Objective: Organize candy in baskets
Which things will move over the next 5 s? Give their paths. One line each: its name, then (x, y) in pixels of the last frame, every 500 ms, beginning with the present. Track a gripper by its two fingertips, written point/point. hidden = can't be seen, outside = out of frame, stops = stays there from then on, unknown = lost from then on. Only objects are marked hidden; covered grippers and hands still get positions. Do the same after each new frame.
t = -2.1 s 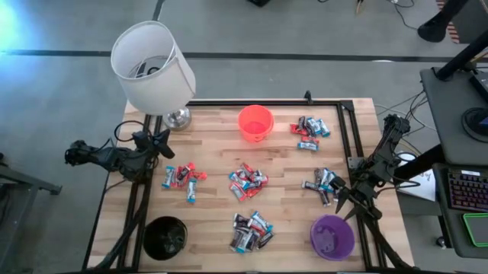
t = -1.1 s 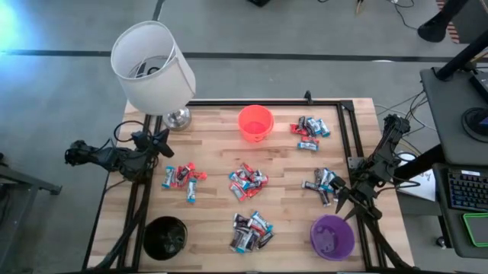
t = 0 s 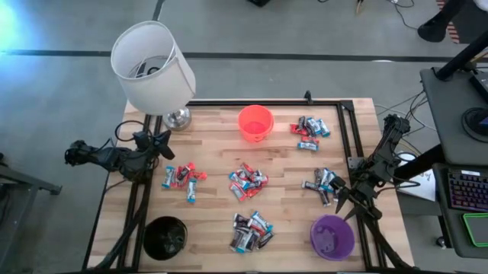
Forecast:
robot's left gripper: (171, 131)/(171, 131) (171, 130)/(171, 130) (172, 129)/(172, 129) (175, 132)/(175, 132) (175, 132)/(175, 132) (175, 132)/(175, 132) (175, 132)/(175, 132) (177, 134)/(177, 134) (187, 152)/(187, 152) (185, 159)/(185, 160) (188, 157)/(187, 161)
robot's right gripper: (341, 222)/(334, 216) (341, 222)/(334, 216) (329, 206)/(324, 199) (340, 192)/(335, 184) (346, 186)/(341, 178) (351, 178)/(348, 168) (354, 176)/(350, 166) (344, 161)/(342, 152) (341, 148)/(340, 141) (345, 133)/(344, 127) (345, 131)/(344, 125)

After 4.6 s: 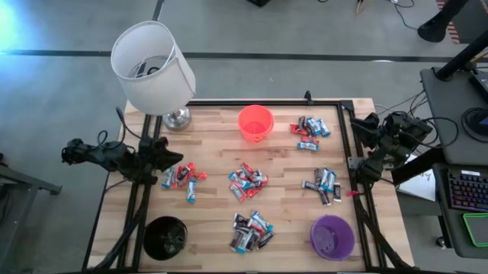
robot's left gripper: (184, 158)/(183, 159) (190, 157)/(190, 161) (201, 163)/(202, 168) (210, 170)/(212, 176) (226, 176)/(227, 182) (240, 175)/(242, 180) (249, 178)/(251, 185) (251, 180)/(252, 186) (251, 177)/(252, 183) (252, 181)/(253, 187) (252, 182)/(253, 186)

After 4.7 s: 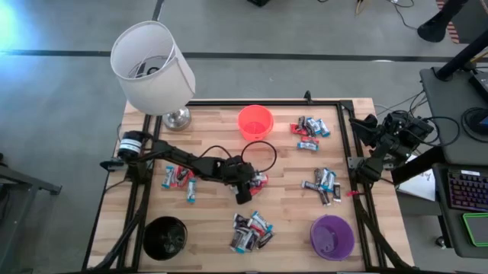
black and silver candy bar: (255, 176) (255, 177) (257, 179) (260, 181) (255, 182) (238, 190) (211, 207) (181, 227) (167, 236) hidden hidden
robot's left gripper: (252, 179)/(253, 185) (252, 182)/(253, 185) (254, 186)/(254, 186) (255, 183)/(255, 183) (251, 180)/(251, 180) (231, 188)/(231, 188) (205, 204)/(205, 204) (176, 229)/(176, 229) (158, 238)/(159, 238) (161, 231)/(164, 236) (177, 202)/(180, 206)
robot's right gripper: (345, 131)/(344, 126) (345, 131)/(344, 126) (345, 131)/(344, 126) (343, 133)/(343, 128) (343, 133)/(342, 128) (343, 133)/(342, 128) (343, 133)/(342, 128) (343, 133)/(342, 128) (343, 133)/(342, 128) (343, 133)/(342, 128) (335, 139)/(336, 134)

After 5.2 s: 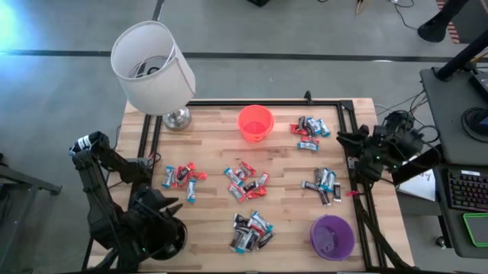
robot's left gripper: (179, 199)/(182, 204) (179, 199)/(182, 203) (179, 199)/(182, 203) (179, 199)/(182, 203) (179, 199)/(182, 203) (179, 199)/(182, 203) (179, 199)/(182, 203) (179, 199)/(182, 203) (178, 197)/(181, 202) (173, 192)/(175, 197) (168, 188)/(169, 194)
robot's right gripper: (332, 144)/(333, 139) (329, 157)/(329, 149) (336, 162)/(335, 152) (364, 167)/(358, 157) (384, 184)/(375, 174) (337, 186)/(334, 176) (318, 175)/(319, 167) (310, 163)/(313, 158) (314, 166)/(320, 163) (318, 172)/(324, 171) (318, 178)/(324, 177)

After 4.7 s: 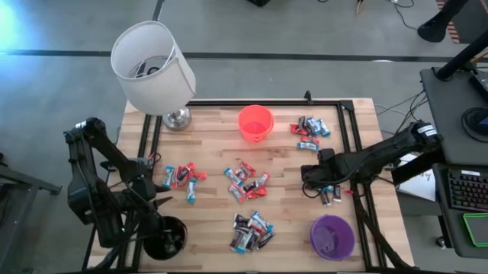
blue and silver candy bar: hidden hidden hidden hidden hidden hidden hidden (322, 203) (327, 226) (326, 235) (323, 238)
robot's right gripper: (316, 173)/(323, 172) (320, 180)/(327, 180) (323, 180)/(329, 180) (322, 180)/(327, 180) (320, 181)/(321, 181) (319, 177)/(320, 176) (318, 189)/(318, 188) (330, 215)/(331, 214) (340, 240)/(341, 240) (337, 245)/(342, 240) (333, 241)/(339, 236)

